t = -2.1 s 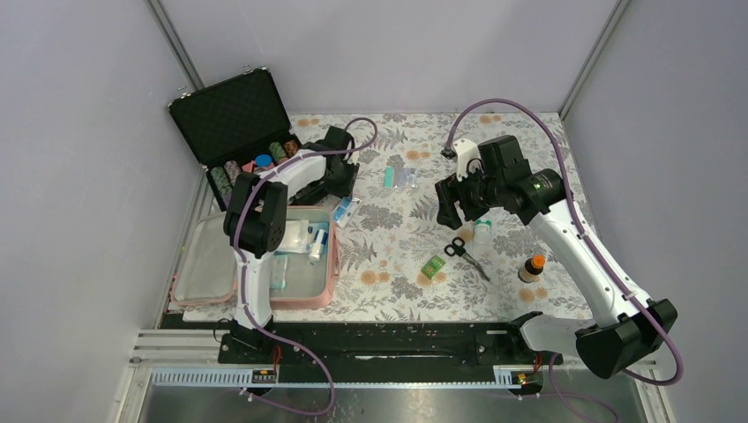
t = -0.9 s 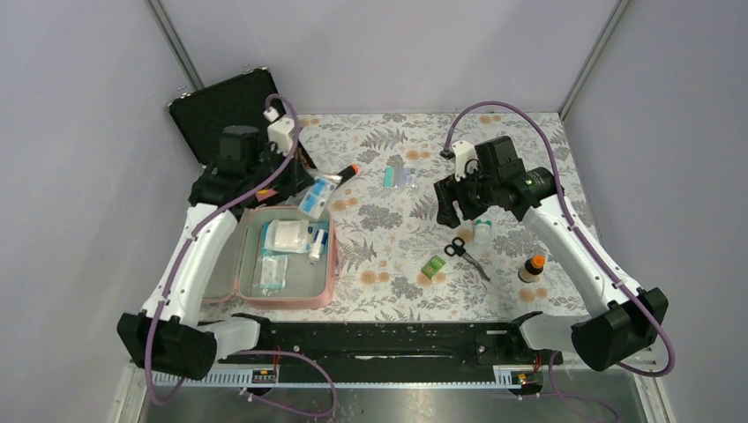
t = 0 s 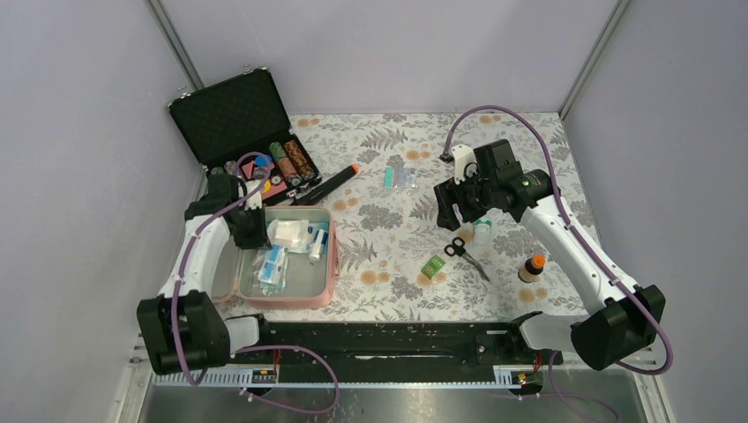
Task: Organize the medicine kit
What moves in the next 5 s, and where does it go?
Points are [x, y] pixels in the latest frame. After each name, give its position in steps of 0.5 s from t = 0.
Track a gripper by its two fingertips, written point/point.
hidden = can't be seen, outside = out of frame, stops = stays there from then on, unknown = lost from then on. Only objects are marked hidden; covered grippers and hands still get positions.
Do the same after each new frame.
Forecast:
clear bag with teal strip: [400, 178] [400, 178] [400, 178] [400, 178] [400, 178] [399, 178] [396, 179] hidden [394, 209] [382, 212] [379, 219]
robot's left gripper: [270, 246]/[270, 246] [264, 251]/[265, 251] [250, 226]/[260, 223] [264, 194]/[281, 190] [290, 201]/[303, 198] [289, 201]/[302, 198] [289, 201]/[302, 198] [296, 200]/[308, 195] [336, 194]/[348, 191] [359, 197]/[370, 193] [372, 206]/[372, 206]
robot's right gripper: [438, 223]/[459, 210] [439, 223]/[459, 211] [437, 223]/[457, 211] [416, 185]/[432, 174] [408, 183]/[418, 168] [411, 191]/[415, 178] [410, 184]/[410, 183] [413, 197]/[413, 197] [397, 225]/[397, 225] [387, 228]/[387, 228] [384, 230]/[384, 230]

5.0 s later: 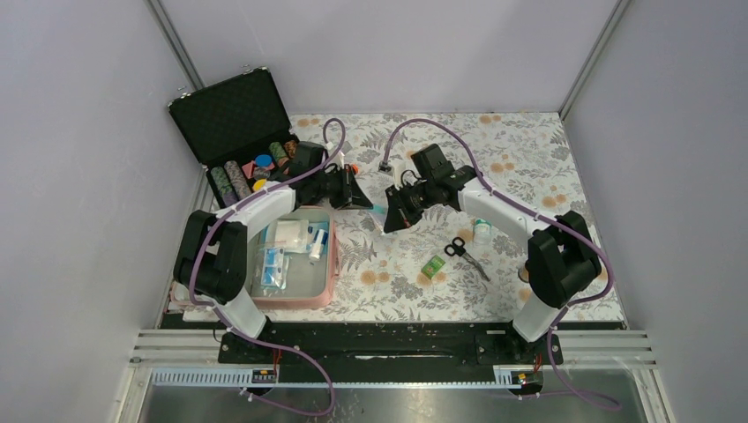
clear bag with teal strip: [379, 220] [331, 214] [301, 256] stops
robot's left gripper: [372, 206]/[373, 206] [327, 197]/[328, 197] [299, 238]/[299, 239] [294, 247]/[294, 247] [296, 245]/[296, 245] [291, 234]/[291, 234] [299, 240]/[299, 241] [288, 235]/[289, 235] [283, 235]/[287, 235] [263, 210]/[285, 211] [267, 213]/[289, 214]
robot's right gripper: [384, 230]/[385, 230] [393, 237]/[400, 226] [402, 240]/[411, 228] [404, 239]/[413, 227] [405, 239]/[414, 227] [406, 240]/[414, 228] [407, 239]/[416, 226] [430, 221]/[447, 210] [485, 213]/[514, 208] [493, 224]/[522, 222] [477, 220]/[499, 221]

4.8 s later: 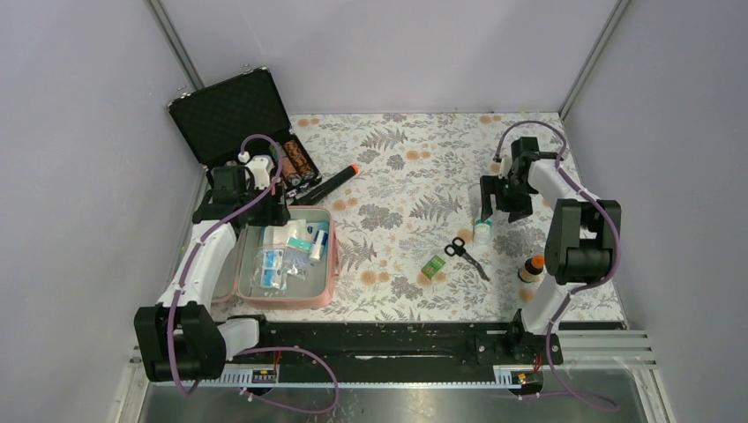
white bottle with green label: [483, 228] [479, 228] [464, 226] [397, 219] [306, 263] hidden hidden [265, 292] stops
robot's left gripper: [266, 214]/[288, 215] [265, 213]/[288, 214] [264, 213]/[287, 214] [253, 213]/[277, 212] [219, 217]/[241, 208] [186, 209]/[208, 196] [185, 205]/[205, 191] [183, 200]/[201, 185] [190, 173]/[206, 160] [312, 196]/[327, 201] [352, 233]/[362, 245]
robot's right gripper: [482, 220]/[508, 220] [470, 224]/[485, 225] [462, 226]/[475, 225] [391, 217]/[400, 207] [299, 264]/[301, 249] [286, 290]/[286, 275] [265, 300]/[266, 286] [278, 301]/[279, 281] [313, 270]/[317, 248] [466, 230]/[487, 215] [536, 253]/[559, 248]

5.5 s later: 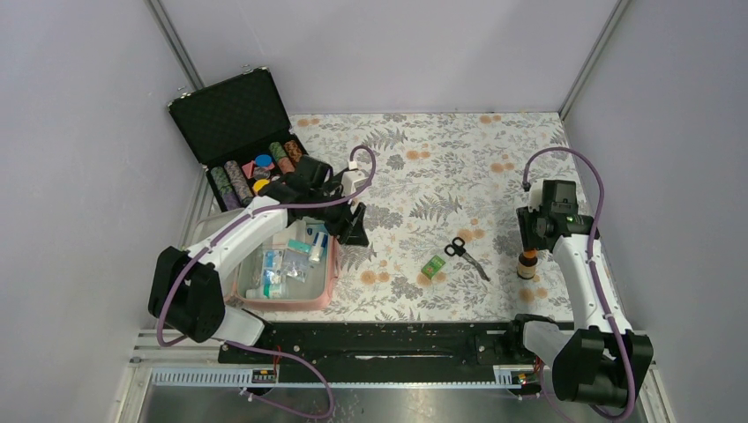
brown bottle with orange cap: [527, 264] [534, 278] [538, 280] [541, 272] [532, 246] [456, 249] [377, 253] [298, 257] [302, 279] [307, 291] [307, 292]
robot's left gripper: [359, 231]/[369, 243] [359, 231]/[369, 243] [358, 231]/[368, 243] [353, 229]/[364, 243] [349, 227]/[360, 241] [301, 199]/[319, 211] [257, 242]/[280, 251] [231, 230]/[254, 223] [210, 224]/[234, 215] stops
robot's right gripper: [529, 244]/[547, 241] [515, 258]/[531, 255] [531, 271]/[547, 250] [534, 279]/[541, 264] [521, 249]/[530, 238] [425, 234]/[429, 220] [358, 235]/[362, 222] [290, 263]/[293, 248] [303, 300]/[301, 284] [307, 304]/[304, 288] [310, 304]/[309, 282]

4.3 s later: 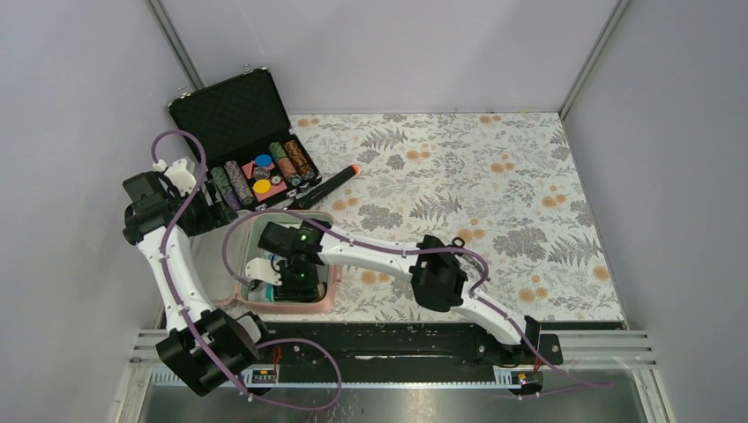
blue and white packet: [275, 269] [274, 269] [274, 269] [273, 269] hidden hidden [275, 269] [275, 269] [286, 273] [319, 264] [362, 242]
clear bag with teal strip: hidden hidden hidden [299, 263] [300, 263] [300, 263] [300, 262] [300, 262] [312, 265] [345, 255] [386, 233]
white bottle with green label: [267, 293] [266, 293] [266, 293] [265, 293] [266, 294] [266, 294] [267, 294] [267, 294] [283, 297] [321, 286] [366, 261]
brown bottle with orange cap: [306, 291] [307, 291] [308, 292] [309, 292] [309, 291] [309, 290] [309, 288] [309, 287] [324, 287] [360, 275] [400, 251]
pink medicine case: [258, 259] [258, 259] [258, 259] [258, 259] [258, 259] [258, 259] [258, 259] [258, 260] [270, 264] [302, 255] [342, 235]
robot's left gripper: [212, 222]/[236, 214] [211, 221]/[235, 213] [209, 218]/[233, 210] [250, 238]/[264, 236] [259, 252]/[271, 258] [266, 271]/[277, 280] [269, 274]/[280, 284] [252, 239]/[272, 248] [235, 222]/[270, 220] [241, 224]/[274, 220] [246, 223]/[278, 218]
robot's right gripper: [306, 303]/[303, 287] [308, 305]/[306, 286] [304, 277]/[309, 253] [327, 259]/[344, 247] [324, 253]/[342, 242] [332, 251]/[351, 242] [330, 244]/[348, 238] [326, 248]/[338, 246] [340, 247]/[340, 247] [373, 236]/[373, 236] [416, 212]/[416, 212]

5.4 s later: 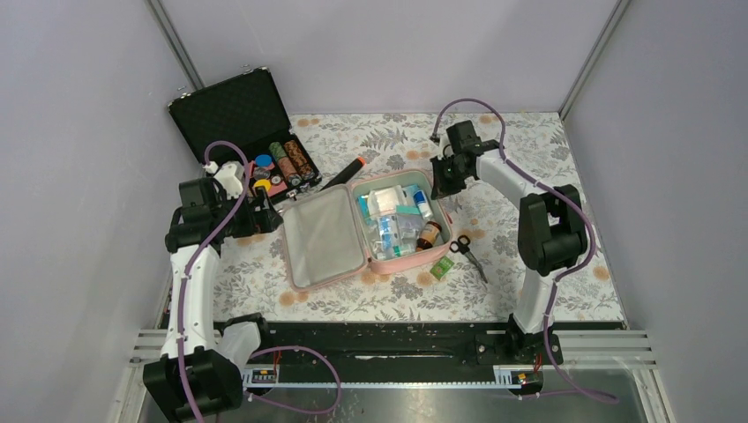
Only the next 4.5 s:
black-handled scissors: [469, 256] [472, 255] [472, 255] [472, 255] [472, 255] [471, 256] hidden [482, 251] stops
robot's left gripper: [250, 223]/[281, 218] [261, 219]/[289, 215] [293, 196]/[319, 198] [295, 188]/[322, 191] [291, 178]/[319, 182] [290, 178]/[319, 181] [289, 177]/[318, 180] [303, 179]/[331, 183] [352, 168]/[378, 180] [374, 171]/[398, 182]
robot's right gripper: [434, 197]/[434, 197] [453, 198]/[470, 195] [480, 249]/[493, 246] [468, 257]/[482, 252] [473, 259]/[484, 254] [471, 272]/[483, 259] [477, 272]/[486, 258] [497, 256]/[503, 249] [499, 258]/[503, 253] [505, 261]/[505, 261]

